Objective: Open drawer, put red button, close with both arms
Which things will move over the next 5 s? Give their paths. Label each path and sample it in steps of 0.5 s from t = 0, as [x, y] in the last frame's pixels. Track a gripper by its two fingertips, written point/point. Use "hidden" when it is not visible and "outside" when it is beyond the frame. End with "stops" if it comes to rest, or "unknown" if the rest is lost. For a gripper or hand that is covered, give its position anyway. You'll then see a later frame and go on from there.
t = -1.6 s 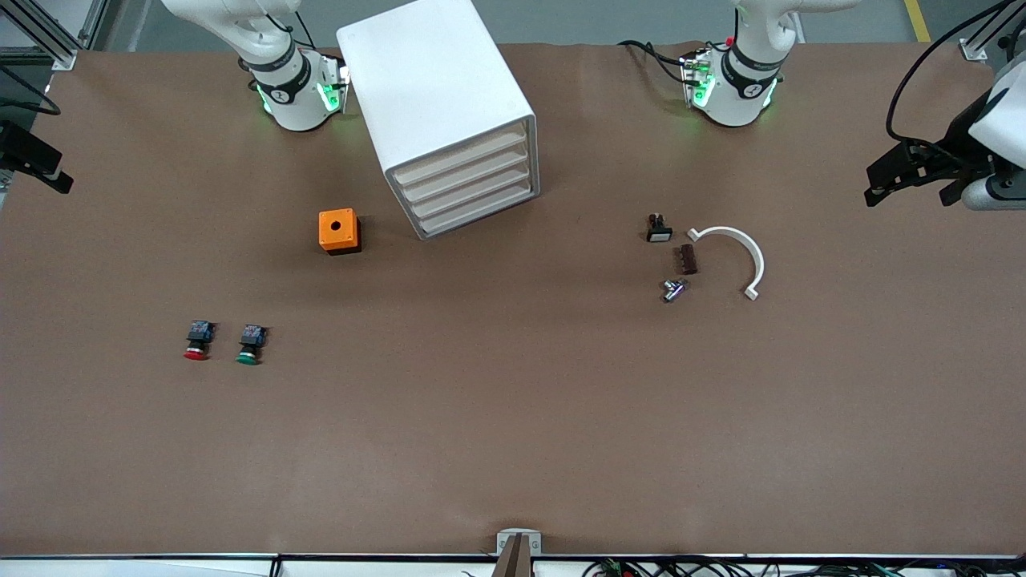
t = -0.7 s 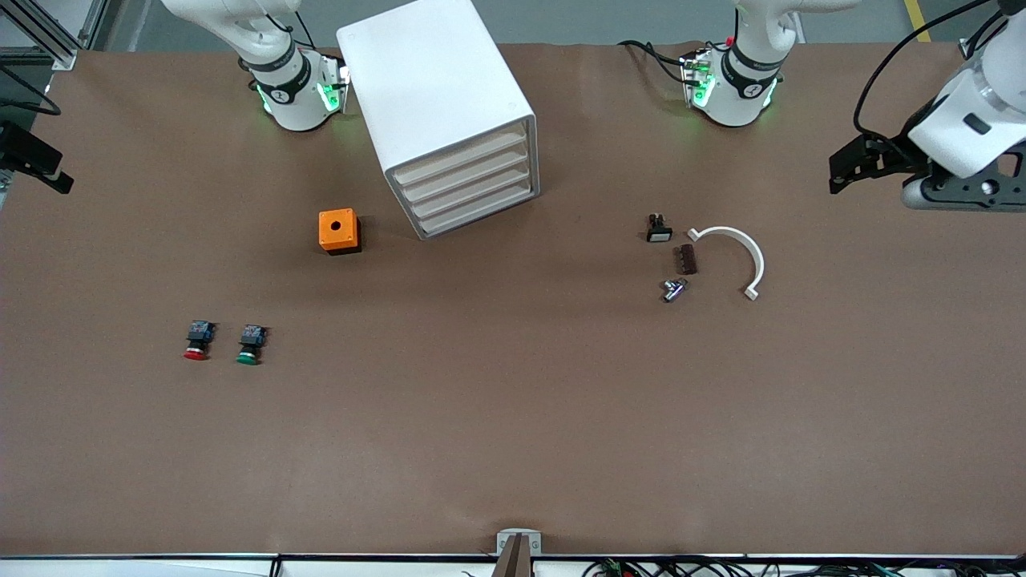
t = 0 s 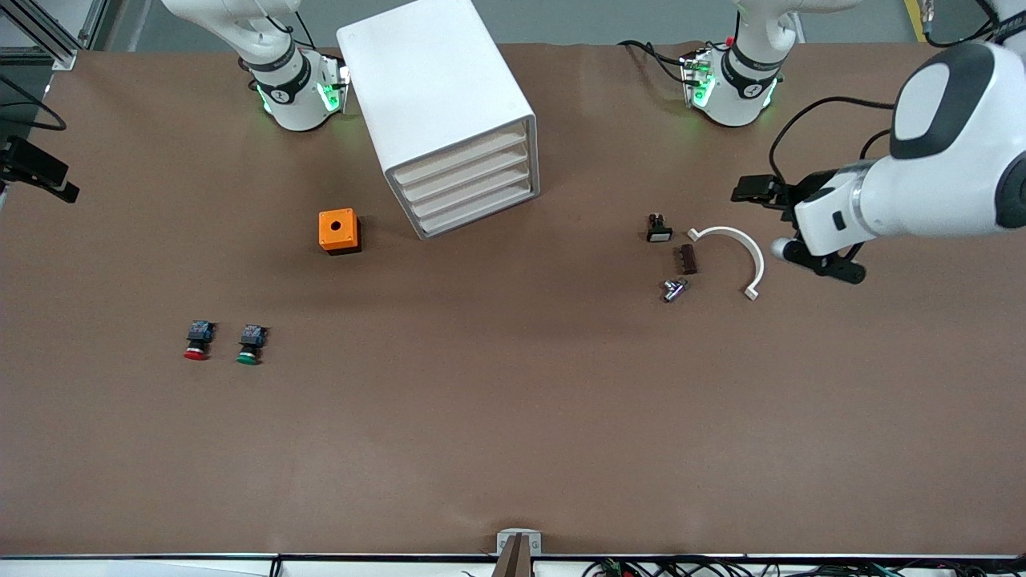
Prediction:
white drawer: [438, 119] [438, 119] [438, 119] [438, 119] [438, 119] [438, 119] [438, 119] [438, 119] [438, 119] [447, 142] [458, 165]
robot's left gripper: [735, 196]/[782, 213] [693, 208]/[722, 237] [621, 205]/[635, 235] [565, 195]/[570, 221] [514, 175]/[521, 199] [488, 166]/[493, 187] [471, 164]/[475, 182] [462, 167]/[464, 173] [461, 170]/[462, 173] [468, 189]/[469, 192] [476, 213]/[477, 215]
robot's right gripper: [5, 192]/[74, 196] [34, 215]/[99, 220] [83, 264]/[140, 271] [113, 290]/[163, 298] [130, 306]/[176, 314] [146, 318]/[190, 326] [159, 326]/[201, 332] [164, 329]/[206, 333] [172, 329]/[213, 333] [188, 331]/[207, 332] [188, 327]/[206, 328]

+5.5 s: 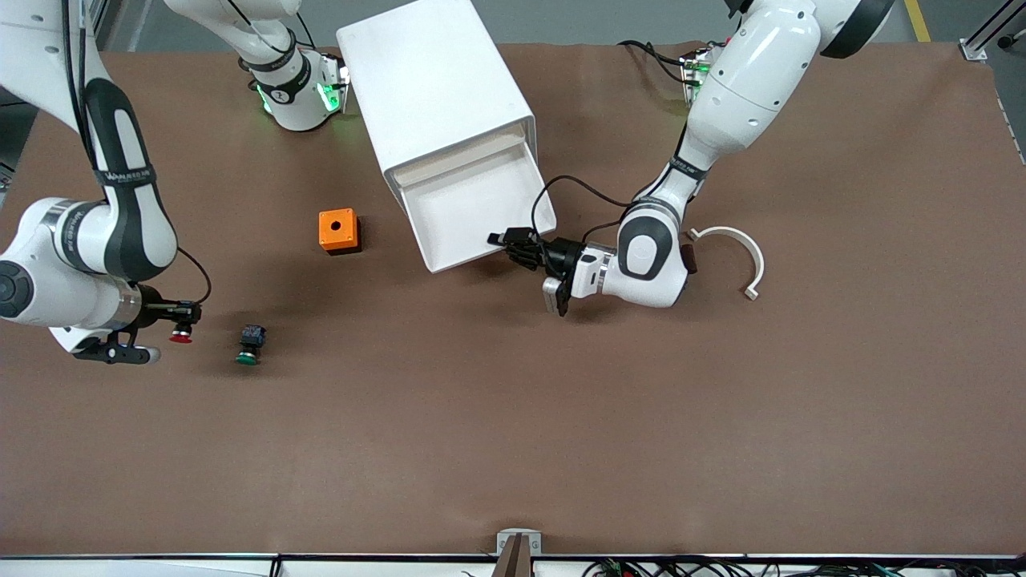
red push button: [184, 324] [218, 282] [316, 240] [390, 229] [447, 233] [473, 233] [482, 232] [484, 231] stops
robot's left gripper: [487, 239]/[487, 241] [490, 249]/[497, 258] [513, 266]/[531, 272] [541, 282]/[572, 282] [596, 298]/[636, 301] [625, 315]/[670, 317] [623, 324]/[667, 317] [593, 318]/[637, 306] [559, 308]/[601, 291] [535, 293]/[577, 279] [523, 276]/[566, 263]
robot's right gripper: [177, 311]/[196, 313] [213, 266]/[234, 272] [317, 219]/[336, 232] [398, 211]/[413, 227] [457, 218]/[468, 235] [480, 217]/[491, 234] [487, 215]/[497, 231] [483, 210]/[505, 243] [434, 202]/[459, 246] [311, 194]/[348, 234] [217, 206]/[268, 230]

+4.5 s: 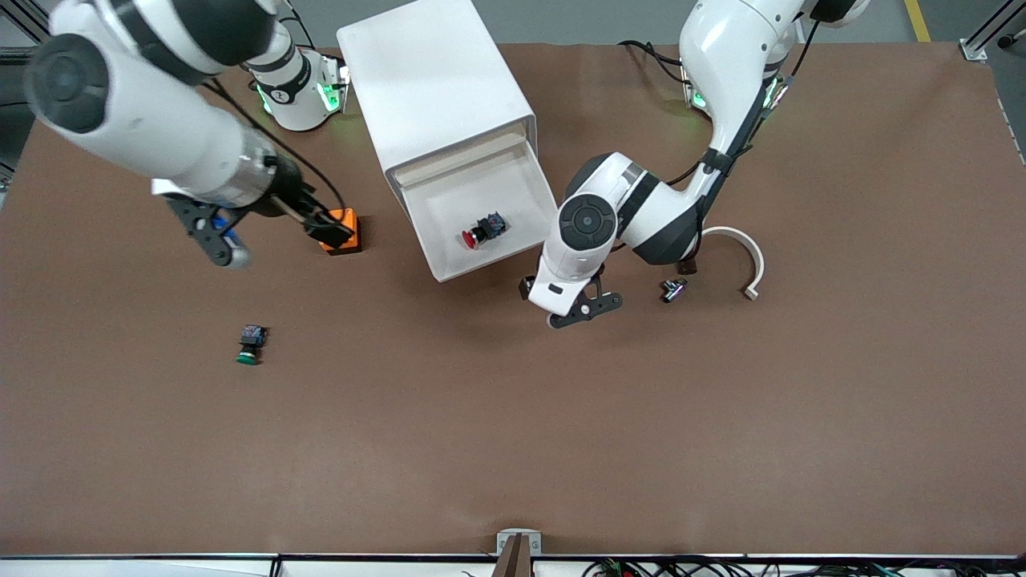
red push button: [484, 231] [480, 224] [476, 218] [465, 192] [457, 173] hidden hidden hidden hidden hidden hidden
white drawer: [473, 199] [470, 191] [466, 184] [455, 158] [446, 136] [438, 120] stops
robot's left gripper: [535, 293]/[577, 279] [524, 278]/[567, 264] [495, 247]/[537, 234] [477, 227]/[519, 214] [463, 207]/[504, 194] [455, 194]/[495, 181] [456, 198]/[497, 186] [501, 259]/[546, 252] [583, 291]/[632, 284] [652, 307]/[705, 301] [764, 305]/[822, 303]
robot's right gripper: [316, 194]/[352, 234] [220, 206]/[270, 230] [135, 214]/[195, 224] [74, 220]/[135, 223] [45, 209]/[111, 213] [27, 198]/[96, 203] [13, 194]/[81, 202] [25, 197]/[93, 202] [33, 198]/[102, 202] [29, 197]/[99, 201] [22, 196]/[91, 201]

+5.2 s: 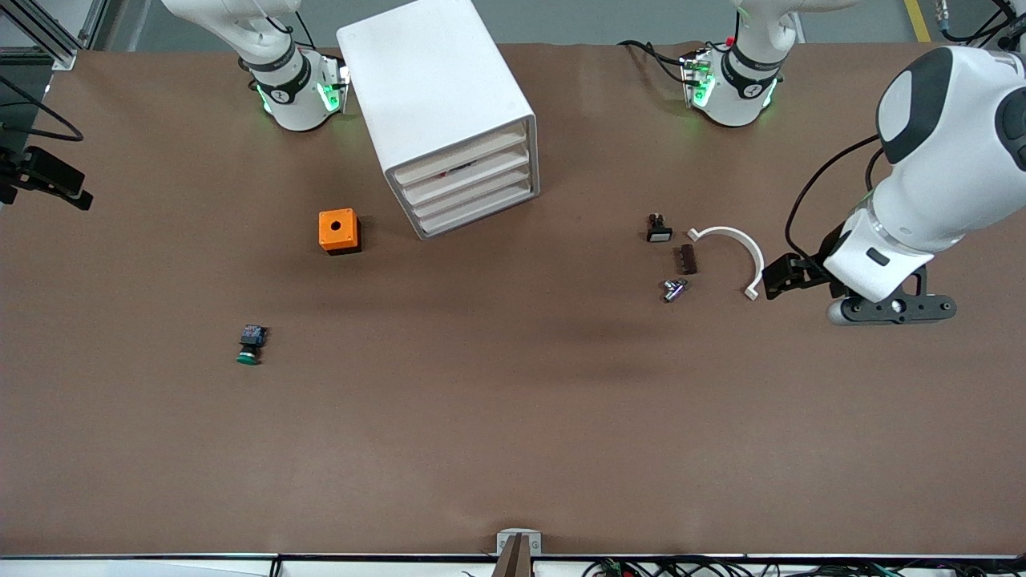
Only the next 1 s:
robot's left gripper: [769, 295]/[829, 293] [809, 265]/[869, 262] [806, 243]/[868, 240]
robot's right gripper: [18, 198]/[88, 204] [8, 214]/[78, 221] [25, 222]/[93, 227]

